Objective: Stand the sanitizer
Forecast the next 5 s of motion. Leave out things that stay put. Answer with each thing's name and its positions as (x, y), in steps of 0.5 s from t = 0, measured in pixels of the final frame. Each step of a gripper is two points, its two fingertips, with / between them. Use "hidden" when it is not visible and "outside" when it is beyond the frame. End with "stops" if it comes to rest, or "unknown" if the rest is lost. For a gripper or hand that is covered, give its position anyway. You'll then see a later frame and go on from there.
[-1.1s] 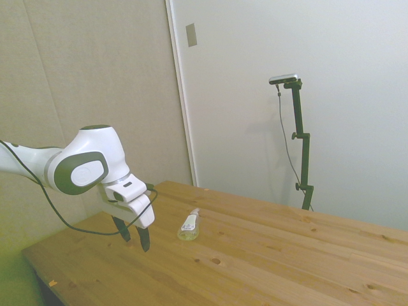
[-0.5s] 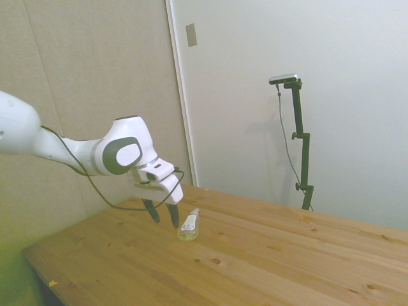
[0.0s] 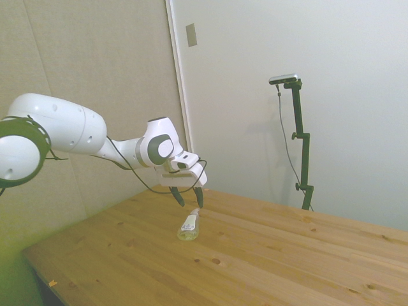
clear sanitizer pump bottle: (189, 226) (189, 226) (189, 226) (189, 226) (190, 226) (189, 227) (194, 224) (207, 216) (216, 209) (218, 202) (219, 198)
gripper: (201, 205)/(184, 204) (204, 204)/(188, 204) (204, 211)/(187, 210) (206, 215)/(190, 213) (203, 216)/(195, 215) (201, 216)/(198, 216) (214, 212)/(211, 211) (228, 201)/(226, 200) (229, 189)/(228, 189) (220, 185)/(220, 184) (220, 178)/(220, 177)

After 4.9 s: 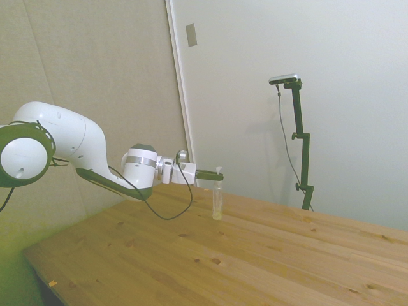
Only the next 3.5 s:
gripper: (220, 177)/(220, 176) (223, 182)/(223, 182) (221, 183)/(221, 182) (217, 181)/(216, 178) (219, 188)/(215, 182) (202, 200)/(194, 192) (180, 222)/(168, 214) (153, 217)/(137, 211)

